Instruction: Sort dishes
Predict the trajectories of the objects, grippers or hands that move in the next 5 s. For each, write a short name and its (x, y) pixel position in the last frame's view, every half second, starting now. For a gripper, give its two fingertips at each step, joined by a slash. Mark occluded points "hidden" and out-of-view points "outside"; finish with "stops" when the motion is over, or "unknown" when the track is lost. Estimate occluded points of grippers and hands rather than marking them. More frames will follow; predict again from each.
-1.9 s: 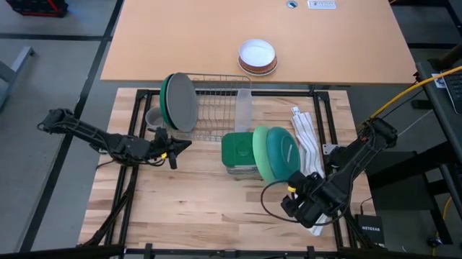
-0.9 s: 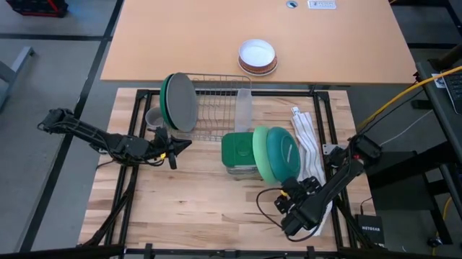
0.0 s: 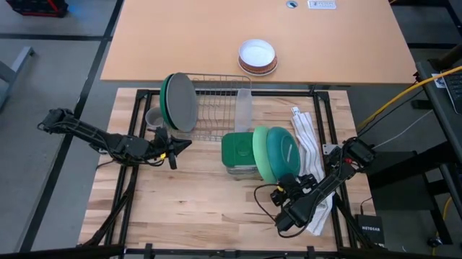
teal plate: (283, 154) (278, 153) (274, 152) (275, 150) (282, 148) stops
robot's right gripper: (281, 184)/(297, 176) (283, 182)/(294, 177) (286, 180)/(290, 178) (287, 179)/(288, 179) (288, 181)/(290, 180) (289, 181)/(290, 180) (291, 183)/(293, 183) (292, 186)/(293, 185) (293, 191)/(299, 187) (288, 187)/(297, 184) (284, 185)/(293, 183)

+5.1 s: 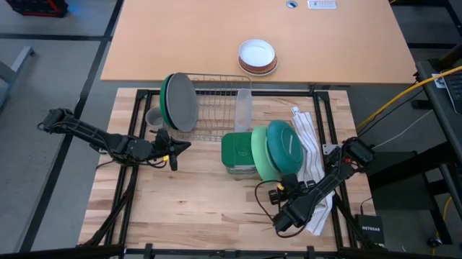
robot's right gripper: (284, 185)/(293, 183) (282, 179)/(291, 177) (284, 173)/(293, 171) (285, 173)/(291, 171) (284, 175)/(290, 173) (287, 184)/(293, 182) (294, 195)/(300, 192) (295, 181)/(301, 178) (291, 183)/(296, 178) (289, 176)/(293, 171) (288, 170)/(292, 166)

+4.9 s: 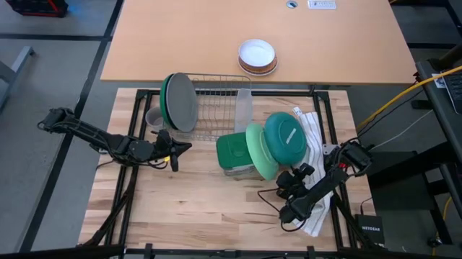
teal plate: (285, 139) (286, 137) (287, 132) (287, 128) stops
robot's left gripper: (192, 145)/(192, 145) (192, 145)/(192, 145) (192, 145)/(192, 145) (192, 145)/(192, 145) (192, 145)/(192, 145) (192, 145)/(192, 145) (194, 138)/(194, 138) (212, 140)/(212, 140) (238, 148)/(238, 148) (249, 141)/(249, 141) (246, 140)/(246, 145)
robot's right gripper: (288, 171)/(292, 167) (292, 166)/(296, 163) (291, 161)/(296, 158) (292, 154)/(293, 154) (293, 153)/(293, 153) (299, 157)/(299, 157) stops

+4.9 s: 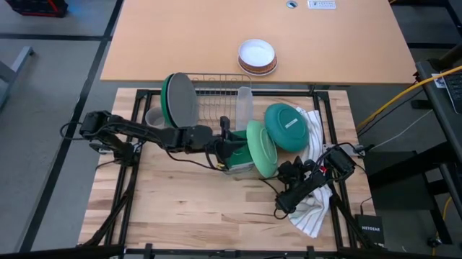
robot's left gripper: (247, 140)/(246, 144) (248, 140)/(246, 146) (250, 146)/(249, 152) (253, 182)/(251, 190) (257, 182)/(258, 187) (263, 175)/(266, 180) (261, 172)/(265, 176) (261, 173)/(265, 176) (262, 171)/(266, 175) (264, 167)/(267, 171) (266, 176)/(266, 176)

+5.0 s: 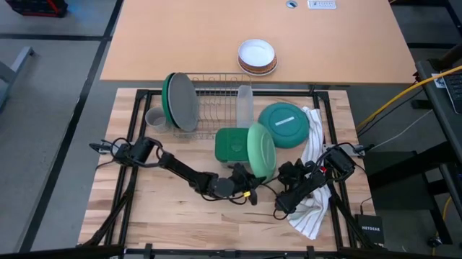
light green plate: (261, 152) (263, 155) (258, 138) (233, 133) (215, 139) (218, 127) (226, 110) (217, 108) (208, 105) (201, 105) (200, 113)
robot's left gripper: (266, 176)/(266, 176) (267, 180)/(267, 180) (265, 171)/(265, 171) (245, 170)/(245, 170) (217, 195)/(217, 195) (208, 163)/(208, 163) (211, 146)/(211, 146) (184, 131)/(184, 131) (181, 134)/(181, 134) (181, 143)/(181, 143) (178, 153)/(178, 153)
robot's right gripper: (299, 159)/(300, 159) (299, 164)/(299, 164) (298, 177)/(298, 177) (290, 169)/(291, 168) (302, 146)/(302, 146) (285, 150)/(285, 150) (259, 148)/(259, 148) (258, 122)/(258, 121) (258, 115)/(258, 115) (253, 116)/(254, 113) (251, 130)/(251, 124)

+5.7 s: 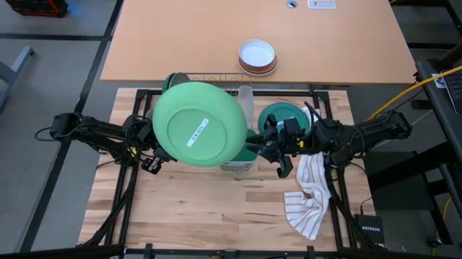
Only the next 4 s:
light green plate: (200, 124) (204, 129) (211, 124) (220, 117) (219, 106) (214, 96) (210, 90) (205, 93) (200, 97)
robot's left gripper: (177, 160)/(177, 160) (181, 161)/(181, 161) (186, 153)/(184, 157) (203, 146)/(196, 157) (212, 160)/(205, 169) (203, 174)/(194, 183) (184, 149)/(182, 155) stops
robot's right gripper: (247, 146)/(245, 140) (244, 151)/(242, 145) (246, 148)/(246, 147) (247, 146)/(247, 145) (246, 130)/(246, 129) (222, 111)/(222, 110) (211, 101)/(211, 101) (203, 99)/(203, 99) (197, 102)/(197, 102)

